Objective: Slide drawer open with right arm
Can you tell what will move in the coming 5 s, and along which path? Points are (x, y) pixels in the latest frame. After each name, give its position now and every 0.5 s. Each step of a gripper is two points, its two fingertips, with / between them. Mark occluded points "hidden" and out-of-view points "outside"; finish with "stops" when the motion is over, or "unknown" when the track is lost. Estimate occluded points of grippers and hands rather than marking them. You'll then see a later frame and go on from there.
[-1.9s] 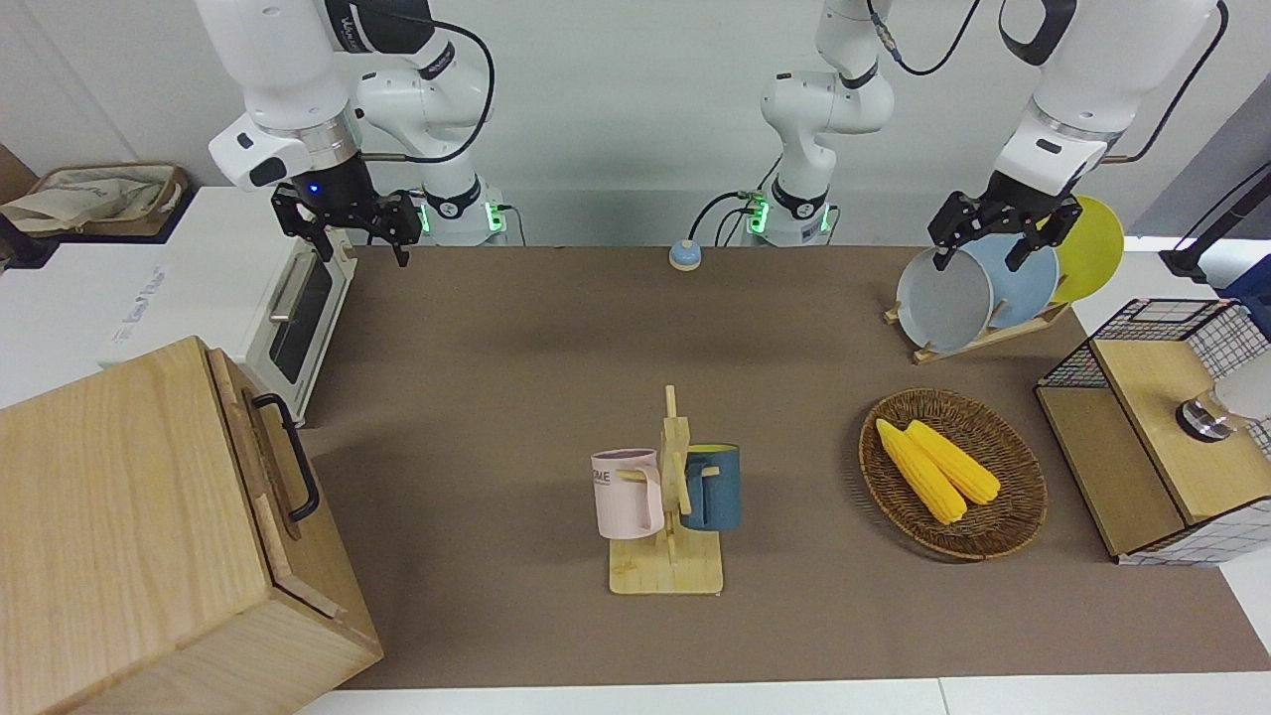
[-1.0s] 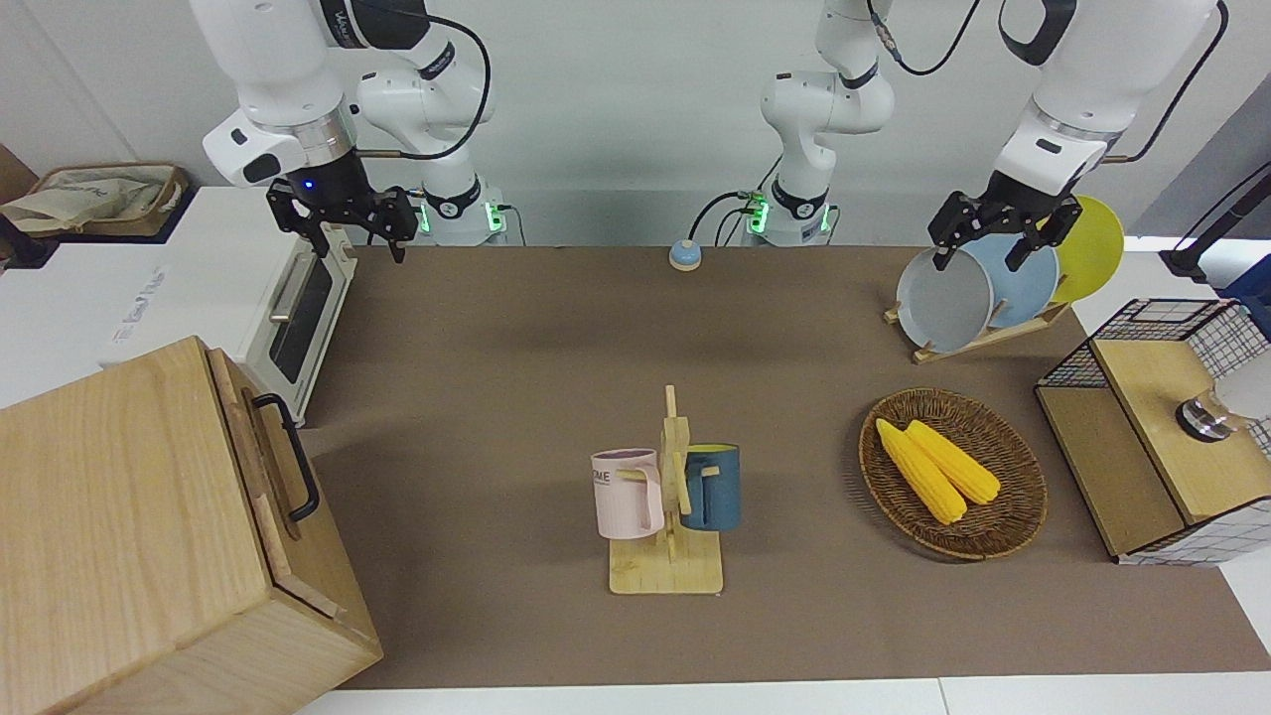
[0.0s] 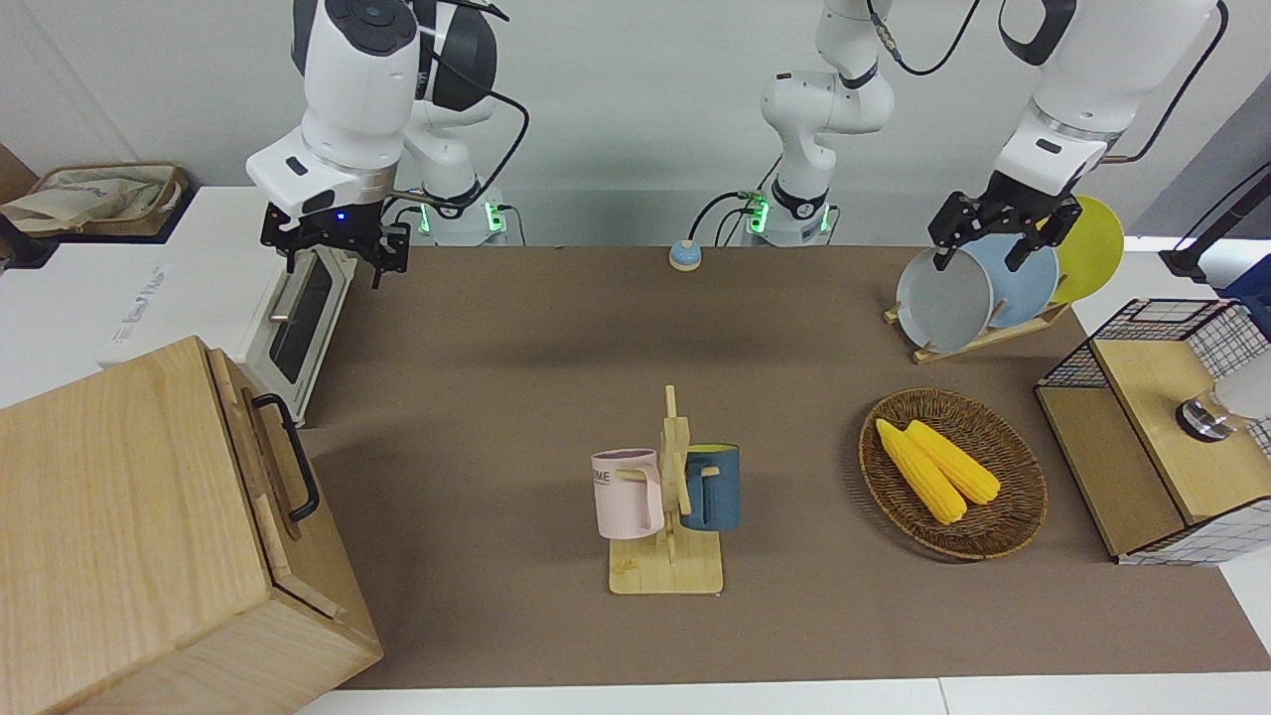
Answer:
wooden drawer with black handle: (151, 542) (151, 542) (151, 542) (151, 542) (151, 542) (151, 542) (151, 542) (156, 540) (183, 527) (240, 500) (289, 477)
small green packet: hidden hidden hidden hidden hidden hidden hidden hidden hidden (258, 464) (305, 441)
robot's right gripper: (295, 268)/(372, 283) (307, 285)/(378, 306) (311, 344)/(369, 363) (312, 382)/(355, 406) (294, 402)/(329, 430) (280, 414)/(309, 440) (269, 424)/(297, 449) (271, 441)/(278, 447) (297, 429)/(304, 435) (359, 401)/(364, 408) (407, 379)/(412, 386)

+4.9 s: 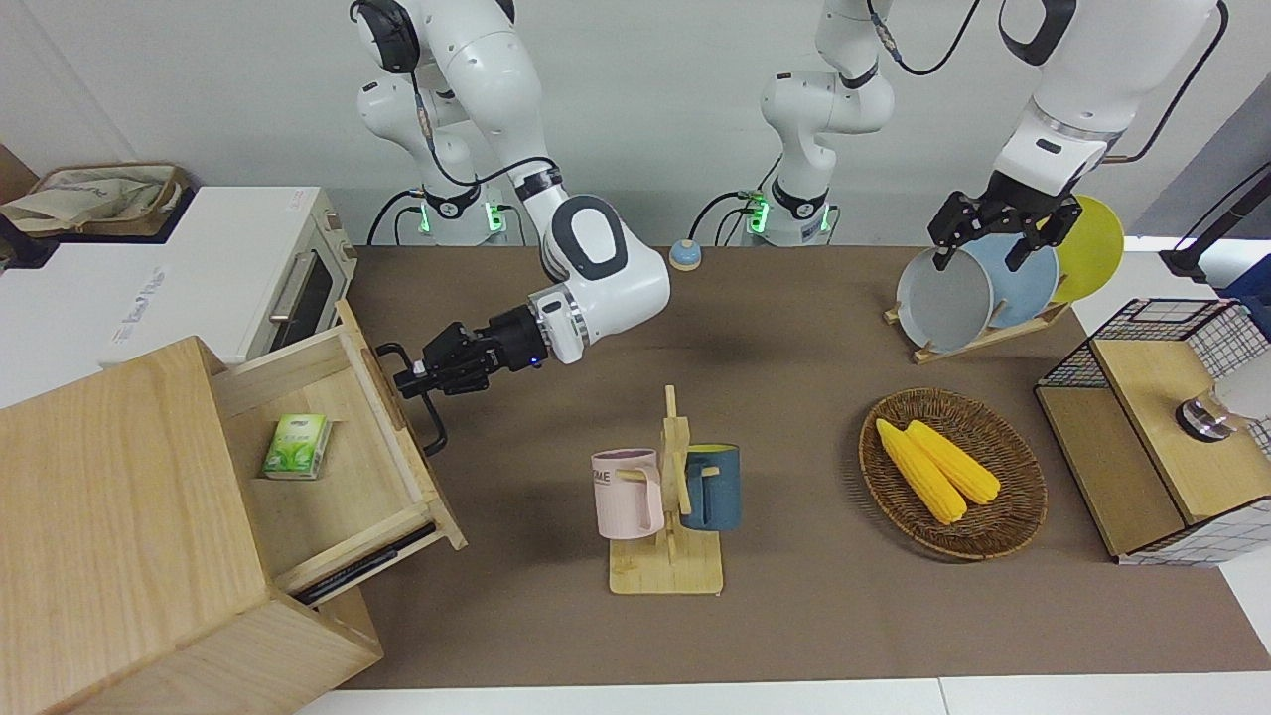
wooden drawer with black handle: (280, 481) (312, 466) (344, 451) (369, 439) stops
small green packet: (296, 445) (329, 429) (363, 414) (389, 401) stops
robot's right gripper: (396, 384)/(401, 391) (435, 367)/(439, 374) (470, 349)/(473, 356) (485, 340)/(488, 347) (486, 340)/(488, 347) (486, 340)/(489, 348) (500, 311)/(510, 348) (516, 301)/(536, 340) (525, 265)/(564, 299) (478, 232)/(538, 260) (411, 207)/(481, 226)

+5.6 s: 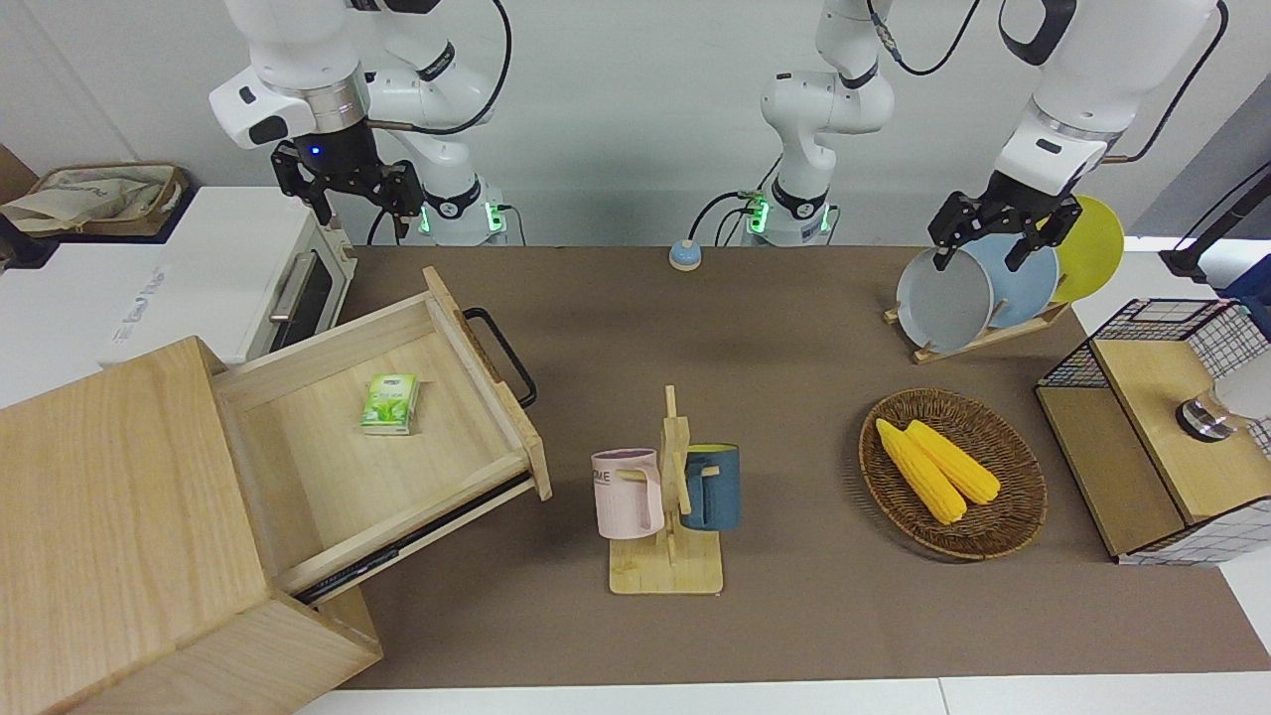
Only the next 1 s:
robot's right gripper: (331, 220)/(403, 232) (317, 251)/(385, 260) (309, 263)/(374, 270)

